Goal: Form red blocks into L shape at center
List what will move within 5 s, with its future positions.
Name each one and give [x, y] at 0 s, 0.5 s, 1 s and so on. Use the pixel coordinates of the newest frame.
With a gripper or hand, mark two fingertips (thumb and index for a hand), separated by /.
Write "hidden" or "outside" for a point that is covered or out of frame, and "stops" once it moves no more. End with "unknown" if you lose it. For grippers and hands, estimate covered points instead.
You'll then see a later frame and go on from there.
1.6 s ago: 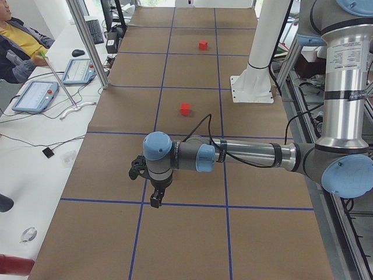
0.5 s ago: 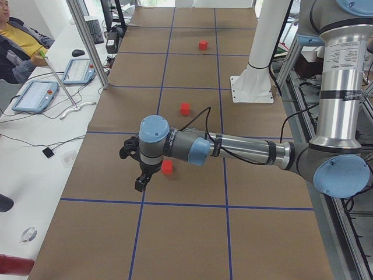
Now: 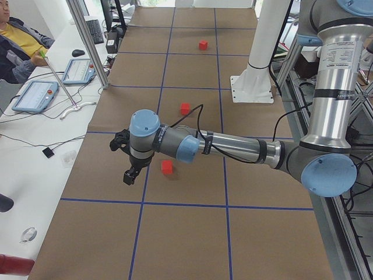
red cube: [203, 45] [203, 45] [203, 45] [203, 45] [203, 45] [203, 45] [203, 45] [201, 46] [198, 49] [195, 51] [194, 59]
robot's right gripper: outside [183, 11]/[184, 7] [188, 31]/[192, 26] [195, 40]/[200, 35] [198, 43]/[202, 38] [200, 43]/[204, 38] [200, 44]/[205, 39] [201, 45]/[205, 42] [201, 45]/[202, 41] [195, 50]/[195, 47] [192, 61]/[192, 57]

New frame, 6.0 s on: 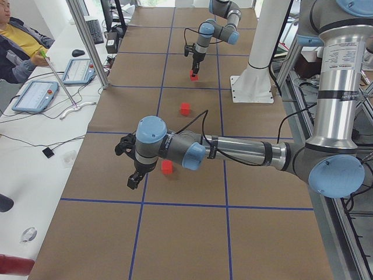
red cube: [194, 76] [190, 82] [189, 83] [188, 84] [188, 85] [188, 86] [188, 86] [188, 86] [188, 86] hidden hidden
hand on the left: [43, 56]/[47, 61] [19, 33]/[24, 31] outside outside outside outside outside outside [2, 30]/[6, 28] [31, 43]/[35, 46] outside
hand on the right: outside outside outside outside outside outside outside outside [16, 26]/[14, 23] [39, 39]/[41, 42] outside
robot's left gripper: [135, 186]/[149, 170] [136, 187]/[149, 170] [136, 187]/[149, 170] [135, 187]/[149, 170] [135, 186]/[149, 170] [135, 186]/[149, 170] [134, 185]/[148, 168] [134, 162]/[147, 148] [156, 124]/[164, 111] [175, 109]/[180, 97] [184, 108]/[186, 97]
robot's right gripper: [193, 78]/[193, 73] [190, 83]/[190, 78] [188, 85]/[188, 80] [187, 86]/[188, 81] [187, 86]/[188, 81] [187, 86]/[187, 81] [186, 84]/[187, 76] [173, 64]/[176, 56] [162, 40]/[163, 32] [167, 20]/[166, 13] [172, 13]/[171, 8]

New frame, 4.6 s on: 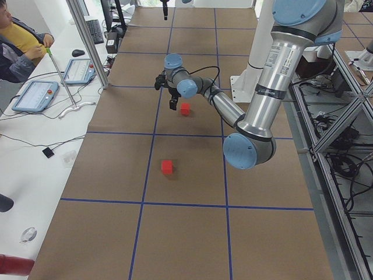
red cube: [185, 109] [185, 109] [185, 109] [184, 108] [180, 103] [177, 98] [177, 92] [178, 86] stops
robot's left gripper: [179, 108]/[183, 96] [183, 109]/[185, 98] [182, 112]/[184, 102] [184, 111]/[186, 104] [184, 108]/[185, 102] [175, 97]/[176, 92] [171, 87]/[172, 82] [176, 86]/[178, 81] stops

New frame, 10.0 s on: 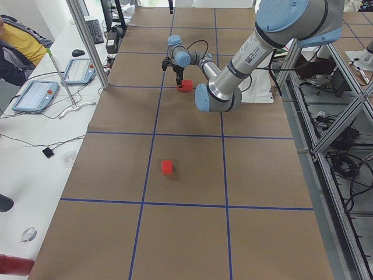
red cube: [167, 167] [167, 167] [167, 167] [167, 167] [167, 167] [167, 167] [167, 167] [167, 167] [166, 166] [163, 156] [161, 139]
robot's left gripper: [181, 87]/[182, 81] [180, 85]/[182, 77] [176, 101]/[180, 91] [165, 135]/[171, 123] [155, 148]/[160, 135] [155, 158]/[159, 145] [162, 170]/[165, 155] [165, 172]/[168, 158] [166, 173]/[168, 162] [164, 168]/[166, 159] [153, 136]/[157, 128]
robot's right gripper: [172, 14]/[171, 8] [172, 14]/[171, 8] [172, 14]/[171, 8] [173, 14]/[172, 8] [174, 13]/[173, 7] [175, 10]/[175, 4] [178, 5]/outside stops

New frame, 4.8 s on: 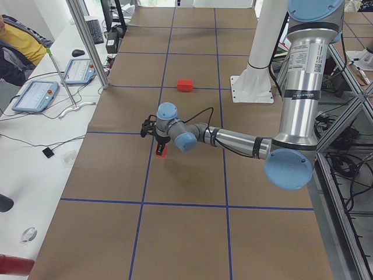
red cube: [161, 150] [160, 128] [160, 105] [164, 94] [171, 92] [175, 91] [177, 90] [179, 89] stops
robot's left gripper: [160, 156]/[163, 148] [150, 114]/[156, 107] [153, 97]/[160, 92] [158, 92]/[165, 89] [166, 91]/[174, 90] [171, 86]/[179, 88] [174, 85]/[181, 87] [177, 87]/[184, 88] stops

